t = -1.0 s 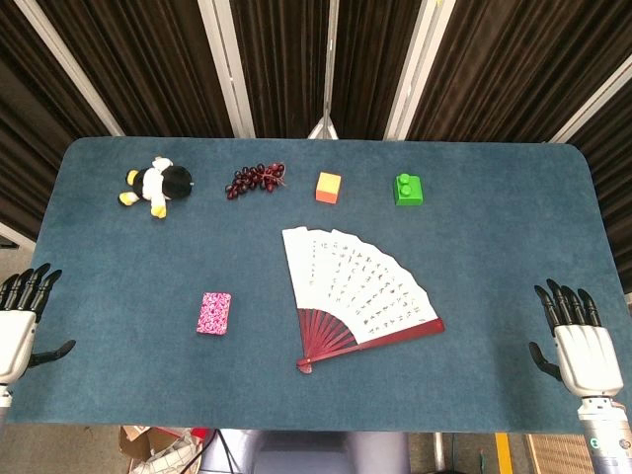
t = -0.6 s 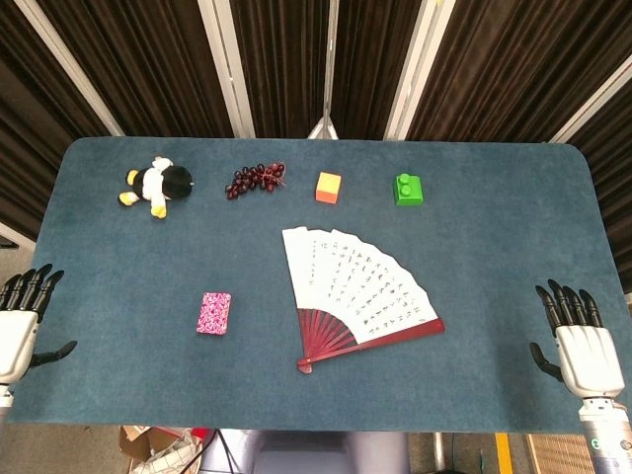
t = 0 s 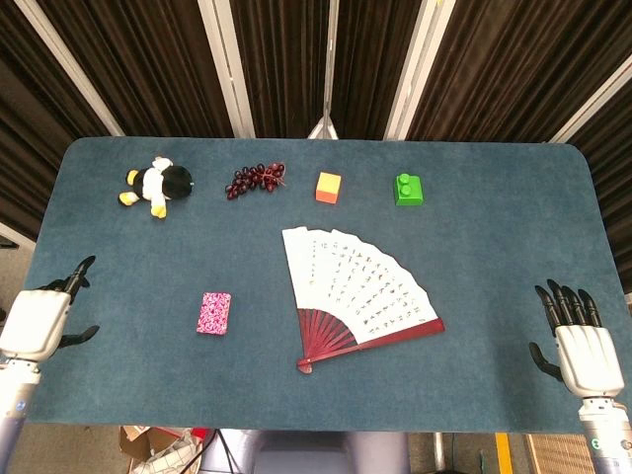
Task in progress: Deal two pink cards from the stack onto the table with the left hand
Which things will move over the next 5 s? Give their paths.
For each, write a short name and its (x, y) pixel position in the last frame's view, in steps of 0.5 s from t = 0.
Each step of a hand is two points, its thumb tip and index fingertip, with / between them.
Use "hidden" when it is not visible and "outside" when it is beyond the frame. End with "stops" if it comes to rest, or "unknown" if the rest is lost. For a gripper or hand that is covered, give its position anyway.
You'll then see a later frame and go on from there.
pink patterned card: (214, 313) (214, 313) (214, 313) (214, 313) (214, 313) (220, 309) (217, 288) (193, 277) (170, 279) stops
left robot hand: (98, 327)/(94, 257) (148, 320)/(155, 253) (190, 327)/(200, 273) (199, 334)/(211, 281) (206, 338)/(217, 288) (212, 334)/(224, 285) (209, 312)/(220, 264) (187, 302)/(195, 254) (164, 303)/(170, 256) (177, 309)/(182, 251) (201, 334)/(217, 276)

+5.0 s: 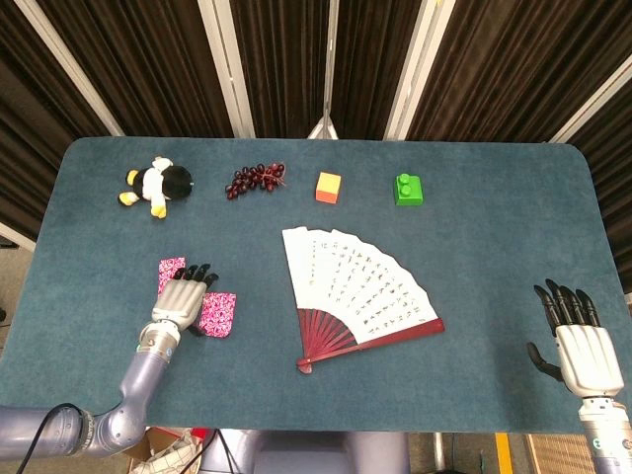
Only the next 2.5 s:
pink patterned card: (217, 315) (219, 315) (225, 313) (232, 311) (251, 332) (255, 331)
left robot hand: (201, 334)/(217, 276) (209, 341)/(223, 287) (214, 337)/(226, 288) (221, 336)/(235, 286) (238, 355)/(256, 307) (236, 353)/(256, 291)

